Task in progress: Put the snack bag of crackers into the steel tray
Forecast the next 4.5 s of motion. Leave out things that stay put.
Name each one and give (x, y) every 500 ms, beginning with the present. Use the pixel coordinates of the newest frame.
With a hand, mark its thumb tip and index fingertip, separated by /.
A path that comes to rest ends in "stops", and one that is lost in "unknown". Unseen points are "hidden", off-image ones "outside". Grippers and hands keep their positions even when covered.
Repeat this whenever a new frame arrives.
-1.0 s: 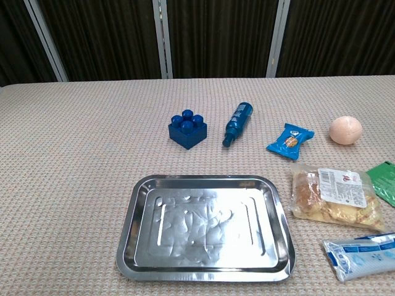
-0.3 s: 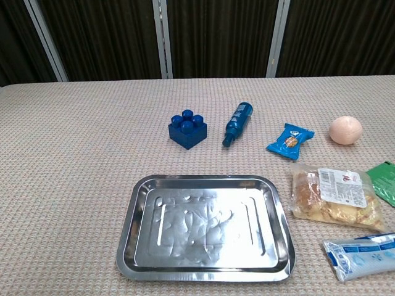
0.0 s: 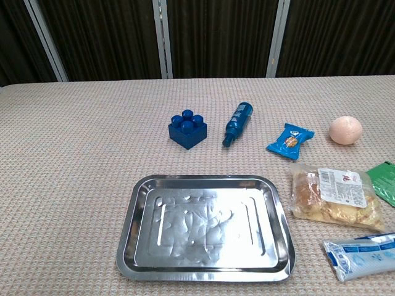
clear snack bag of crackers: (336, 197) (336, 197) (336, 197) (336, 197) (339, 198) (335, 195) (262, 184) (205, 203) (190, 221) (183, 228)
five-fingered robot hand: outside outside (382, 202)/(328, 123) (353, 224)/(302, 154) (334, 226)/(296, 178) (314, 200)/(302, 175) (246, 188)/(233, 161) (212, 190)/(195, 156) (245, 170)/(215, 122) (340, 148)/(312, 96)

